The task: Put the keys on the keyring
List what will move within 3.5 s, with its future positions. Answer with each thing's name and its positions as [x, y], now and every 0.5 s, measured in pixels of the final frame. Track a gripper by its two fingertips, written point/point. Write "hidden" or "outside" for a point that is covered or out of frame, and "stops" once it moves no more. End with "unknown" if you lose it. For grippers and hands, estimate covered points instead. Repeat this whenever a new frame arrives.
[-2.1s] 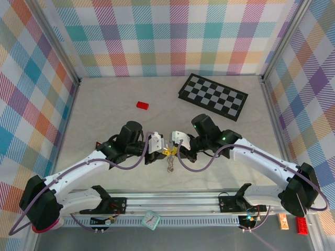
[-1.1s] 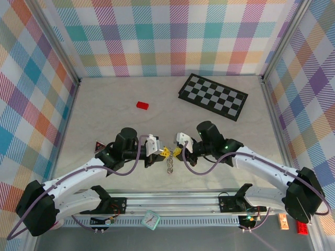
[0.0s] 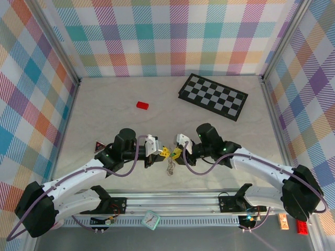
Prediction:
large metal keyring with small rings: [171, 161] [170, 160] [162, 160] [141, 162] [142, 157] [146, 156] stops
key with green tag: [173, 155] [176, 149] [177, 146] hidden hidden hidden hidden [170, 146]
robot's left gripper: [170, 154]/[170, 154] [168, 153]/[168, 153] [154, 133]/[163, 149] [94, 129]/[116, 127] [99, 131]/[120, 127] [95, 133]/[114, 128] [104, 131]/[122, 129] [104, 124]/[122, 122]
robot's right gripper: [172, 159]/[172, 155] [174, 152]/[174, 152] [170, 148]/[170, 147] [141, 150]/[141, 150] [160, 145]/[160, 145] [170, 150]/[175, 139] [217, 123]/[233, 120] [218, 124]/[235, 122]

